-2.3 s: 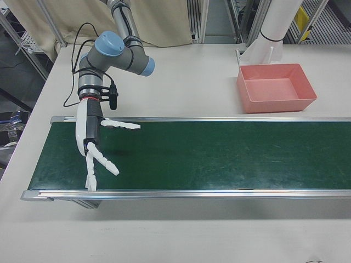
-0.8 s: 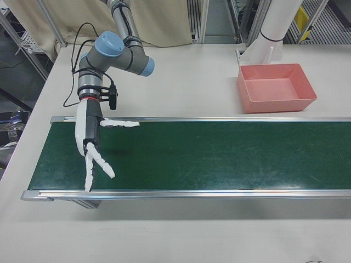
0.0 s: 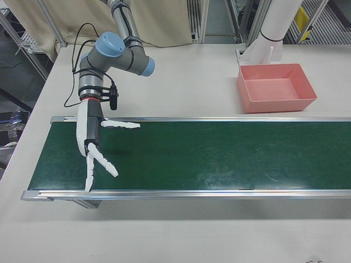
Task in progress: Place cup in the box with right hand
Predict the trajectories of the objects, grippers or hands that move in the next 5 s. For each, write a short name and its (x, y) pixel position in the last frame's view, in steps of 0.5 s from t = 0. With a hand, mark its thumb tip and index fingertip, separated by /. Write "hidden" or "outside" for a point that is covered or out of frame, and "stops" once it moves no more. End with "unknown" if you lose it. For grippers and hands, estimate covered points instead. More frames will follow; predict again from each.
blue plastic cup: hidden hidden hidden hidden hidden hidden (332, 147) (308, 147) (281, 147) (255, 147) (228, 147)
robot hand: (140, 125)/(117, 175) (142, 126)/(120, 176) (143, 127)/(123, 176) (145, 127)/(125, 176) (146, 127)/(127, 176) (144, 126)/(122, 174) (142, 125)/(117, 171) (150, 126)/(127, 172) (158, 128)/(138, 173) (167, 130)/(150, 175) (170, 129)/(155, 176)

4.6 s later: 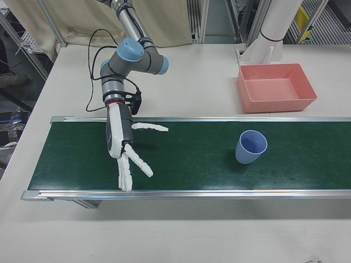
blue plastic cup: (251, 147) (224, 147) (196, 147) (174, 146) (161, 144) (204, 118) (262, 85) (287, 64) (287, 65) (279, 80) (273, 91)
robot hand: (168, 130)/(151, 175) (170, 129)/(155, 176) (173, 129)/(158, 176) (173, 131)/(162, 172) (170, 133)/(166, 164) (210, 107)/(216, 135) (262, 74)/(278, 100) (284, 55)/(302, 76) (289, 49)/(306, 68) (291, 49)/(311, 70) (287, 54)/(307, 76)

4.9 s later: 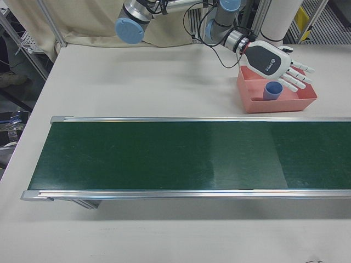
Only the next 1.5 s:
blue plastic cup: (273, 92) (276, 88) (280, 84) (283, 81)
robot hand: (293, 50)/(314, 71) (255, 77)/(267, 101) (217, 103)/(220, 131) (179, 130)/(173, 161)

